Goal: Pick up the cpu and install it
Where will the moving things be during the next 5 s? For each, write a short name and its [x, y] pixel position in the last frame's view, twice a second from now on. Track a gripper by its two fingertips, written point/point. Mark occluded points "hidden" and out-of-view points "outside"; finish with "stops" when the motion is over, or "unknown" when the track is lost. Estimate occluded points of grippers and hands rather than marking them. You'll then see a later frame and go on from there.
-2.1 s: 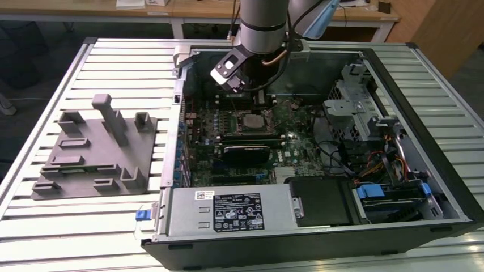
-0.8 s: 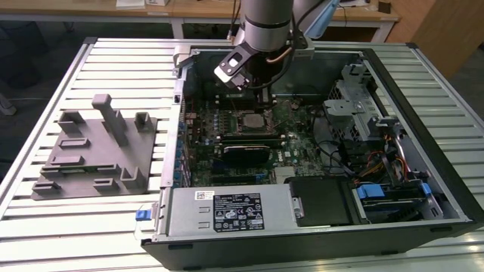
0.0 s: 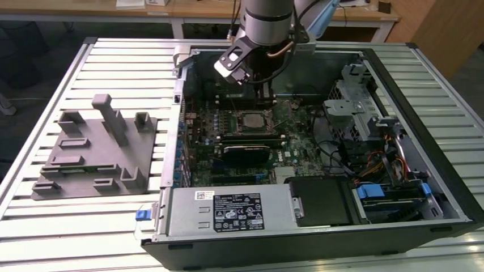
gripper: [259, 112]/[258, 112] [259, 111]/[259, 111] [259, 110]/[259, 110] [259, 110]/[259, 110] [259, 110]/[259, 109] [265, 109]/[265, 109] [267, 109]/[267, 109] [268, 107]/[268, 107] [275, 106]/[275, 106] [277, 106]/[277, 106] [283, 106]/[283, 106]

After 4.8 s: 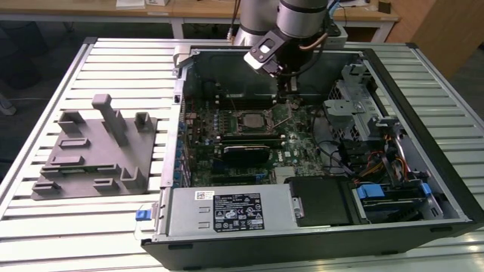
metal CPU socket retention frame: [281, 113] [281, 113] [281, 113] [281, 113] [281, 113] [281, 113] [280, 113] [278, 112] [278, 111] [275, 110] [272, 109]
gripper: [280, 106]/[280, 106] [287, 106]/[287, 105] [291, 106]/[291, 105] [295, 106]/[295, 106] [297, 108]/[297, 107] [297, 110]/[297, 110] [294, 110]/[294, 110] [290, 110]/[290, 110] [289, 110]/[289, 109] [288, 109]/[287, 109] [282, 109]/[282, 109]

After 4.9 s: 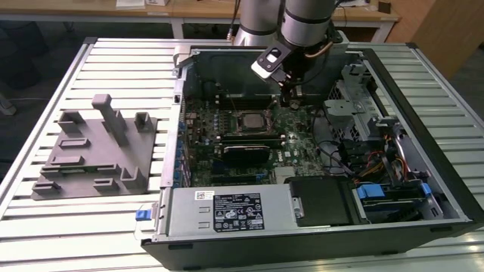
metal CPU socket retention frame: [272, 110] [269, 109] [265, 111] [259, 116] [254, 121] stops
gripper: [283, 109]/[283, 109] [276, 109]/[276, 109] [271, 109]/[271, 109] [266, 110]/[266, 110] [260, 111]/[260, 111] [256, 113]/[256, 113] [253, 116]/[253, 116] [249, 118]/[249, 118] [246, 119]/[246, 119] stops

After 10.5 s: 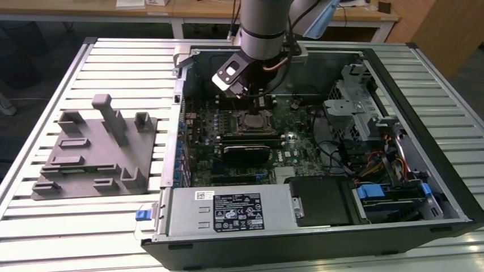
gripper: [253, 117]/[253, 117] [253, 115]/[253, 115] [253, 112]/[253, 112] [254, 107]/[254, 107] stops

